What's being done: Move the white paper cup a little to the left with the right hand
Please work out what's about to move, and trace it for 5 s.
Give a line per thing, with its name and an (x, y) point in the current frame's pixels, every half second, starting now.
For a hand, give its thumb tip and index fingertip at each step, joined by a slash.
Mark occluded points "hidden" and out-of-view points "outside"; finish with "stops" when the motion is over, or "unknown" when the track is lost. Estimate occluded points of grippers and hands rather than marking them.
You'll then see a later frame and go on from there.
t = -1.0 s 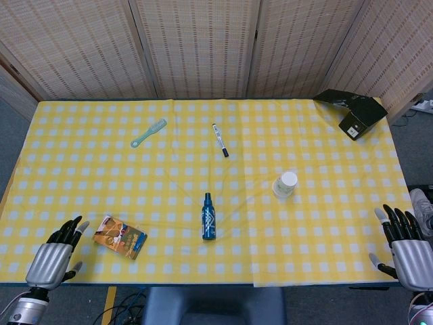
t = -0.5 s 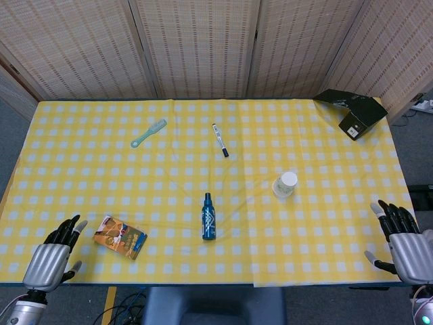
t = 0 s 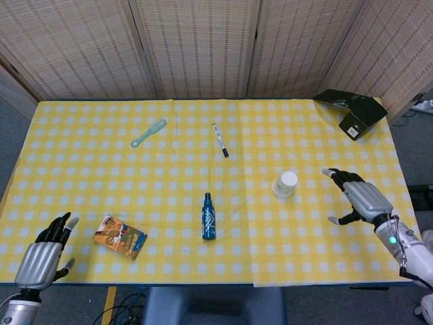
white paper cup: (285, 184) (285, 184) (285, 184) (285, 184) (285, 184) (285, 183) (285, 181) (280, 171) (262, 177) (247, 185) (250, 188)
left robot hand: (73, 259)/(77, 218) (70, 258)/(74, 217) (71, 259)/(74, 217) (71, 259)/(74, 217) (70, 259)/(74, 217) (70, 259)/(74, 218) (72, 260)/(75, 219) (75, 262)/(80, 221) (68, 261)/(71, 219) (58, 261)/(57, 218) (59, 261)/(58, 219)
right robot hand: (329, 218)/(323, 171) (296, 191)/(290, 156) (294, 193)/(287, 163) (294, 193)/(287, 165) (292, 191)/(286, 166) (290, 188)/(286, 169) (290, 186)/(286, 167) (288, 178)/(283, 156) (269, 184)/(263, 163) (250, 190)/(246, 171) (252, 194)/(246, 162)

